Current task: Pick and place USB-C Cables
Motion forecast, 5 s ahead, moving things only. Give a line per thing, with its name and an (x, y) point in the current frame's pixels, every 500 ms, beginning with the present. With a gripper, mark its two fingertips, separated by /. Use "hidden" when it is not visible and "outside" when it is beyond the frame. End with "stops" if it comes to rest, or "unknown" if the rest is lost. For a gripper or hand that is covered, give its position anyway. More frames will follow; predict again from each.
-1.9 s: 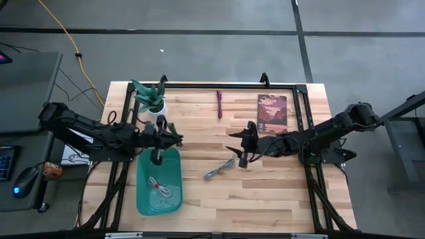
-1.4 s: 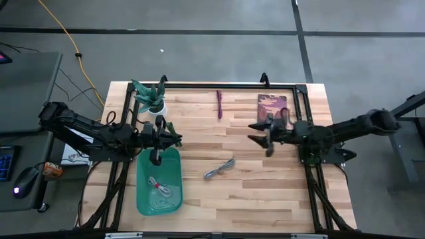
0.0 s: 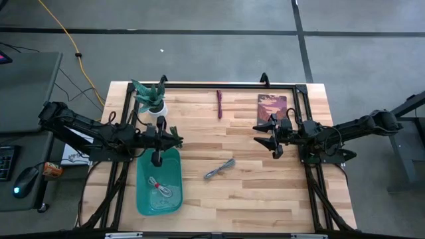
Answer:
dark green bundled cable: (176, 137) hidden hidden hidden hidden (164, 193) stops
robot's left gripper: (183, 141)/(183, 141) (171, 164)/(171, 164) (160, 182)/(160, 182) (161, 181)/(161, 181) (164, 184)/(163, 186) (171, 181)/(165, 188) (189, 146)/(187, 158) (185, 127)/(185, 138) stops
robot's right gripper: (254, 137)/(253, 128) (254, 136)/(253, 127) (254, 135)/(253, 126) (254, 134)/(253, 125) (254, 134)/(253, 125) (254, 134)/(253, 125) (253, 134)/(253, 125) (253, 132)/(253, 123) (253, 128)/(254, 120) (253, 129)/(254, 121) (248, 138)/(248, 128)

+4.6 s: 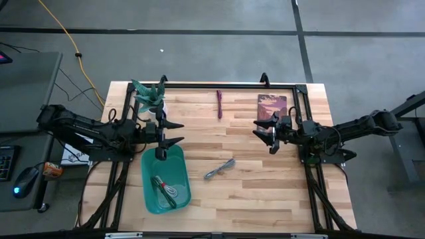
grey bundled cable: (220, 169) (220, 169) (220, 169) (220, 169) (220, 169) (218, 166) (223, 151) (209, 142) (197, 140) (194, 138) (193, 136)
robot's left gripper: (184, 127)/(184, 137) (184, 126)/(184, 137) (184, 126)/(184, 137) (184, 127)/(184, 137) (184, 127)/(184, 137) (184, 127)/(185, 138) (184, 128)/(185, 138) (185, 127)/(185, 137) (188, 129)/(187, 141) (191, 130)/(190, 147) (194, 128)/(194, 142)
robot's right gripper: (253, 130)/(253, 122) (242, 142)/(242, 133) (227, 170)/(226, 160) (222, 173)/(221, 164) (226, 169)/(225, 160) (227, 167)/(226, 164) (235, 154)/(235, 154) (215, 142)/(215, 142) (197, 142)/(197, 142) stops

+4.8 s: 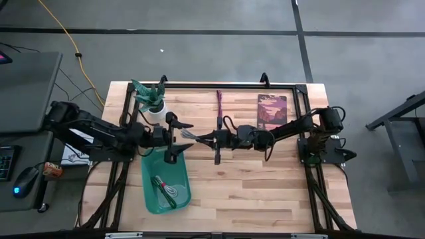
grey bundled cable: (193, 137) (193, 135) (185, 137) (177, 138) (173, 141) (170, 146) (168, 166) (169, 176) (170, 177) stops
robot's left gripper: (193, 127)/(193, 143) (194, 132)/(194, 133) (194, 129)/(194, 129) (179, 133)/(179, 133) (177, 135)/(177, 135) (177, 144)/(177, 144) (173, 174)/(173, 174) (175, 179)/(175, 179) (175, 180)/(174, 181) (175, 178)/(173, 181) (177, 175)/(172, 183)
robot's right gripper: (196, 139)/(196, 139) (196, 139)/(196, 139) (199, 140)/(201, 129) (211, 138)/(214, 126) (237, 136)/(238, 124) stops

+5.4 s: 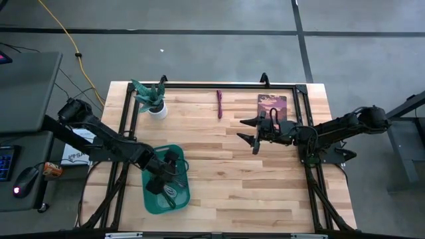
magenta bundled cable: (219, 104) (219, 104) (219, 104) (219, 104) (219, 104) (219, 104) (219, 104) (220, 106) (222, 107) (238, 113) (232, 122)
robot's left gripper: (176, 173)/(172, 181) (187, 141)/(184, 152) (177, 114)/(178, 125) (177, 121)/(177, 131) stops
robot's right gripper: (237, 133)/(239, 122) (237, 133)/(239, 122) (237, 133)/(239, 122) (237, 133)/(239, 122) (237, 124)/(242, 116) (221, 115)/(230, 111) (211, 117)/(221, 113) (214, 116)/(222, 114) (223, 119)/(223, 119) (243, 125)/(243, 125) (242, 139)/(242, 139)

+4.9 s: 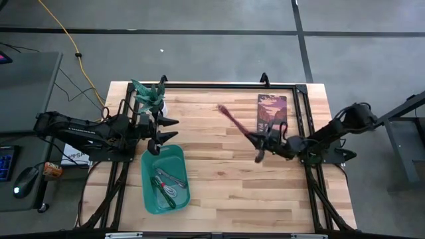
magenta bundled cable: (234, 120) (223, 131) (212, 135) (200, 140) (197, 141) (196, 141) (196, 140) (193, 139) (182, 136) (177, 135) (174, 142)
robot's left gripper: (178, 122)/(178, 132) (182, 126)/(181, 136) (188, 133)/(187, 143) (200, 132)/(197, 148) (202, 129)/(200, 145) (202, 131)/(201, 143) (202, 137)/(202, 138) (202, 137)/(202, 137) (190, 135)/(190, 135) (185, 135)/(185, 135) (183, 140)/(183, 140)
robot's right gripper: (244, 134)/(244, 134) (236, 144)/(236, 144) (230, 145)/(230, 145) (214, 150)/(214, 150) (213, 150)/(213, 150) (213, 151)/(213, 151) (213, 151)/(213, 151) (218, 152)/(221, 142) (250, 143)/(255, 133) (254, 143)/(257, 132) (254, 143)/(257, 133)

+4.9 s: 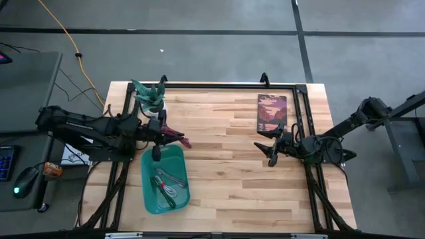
magenta bundled cable: (176, 136) (167, 167) hidden hidden hidden hidden (169, 178) stops
robot's left gripper: (184, 136)/(184, 136) (177, 171)/(177, 171) (173, 178)/(173, 178) (173, 178)/(172, 178) (173, 177)/(170, 181) (175, 168)/(171, 177) (176, 124)/(174, 136) (168, 119)/(167, 131) (172, 124)/(171, 135) stops
robot's right gripper: (254, 143)/(257, 133) (254, 143)/(256, 133) (254, 144)/(256, 133) (253, 144)/(256, 134) (253, 144)/(256, 134) (253, 144)/(256, 134) (253, 144)/(256, 134) (254, 142)/(257, 133) (252, 130)/(257, 120) (260, 113)/(265, 103) (272, 112)/(276, 103)

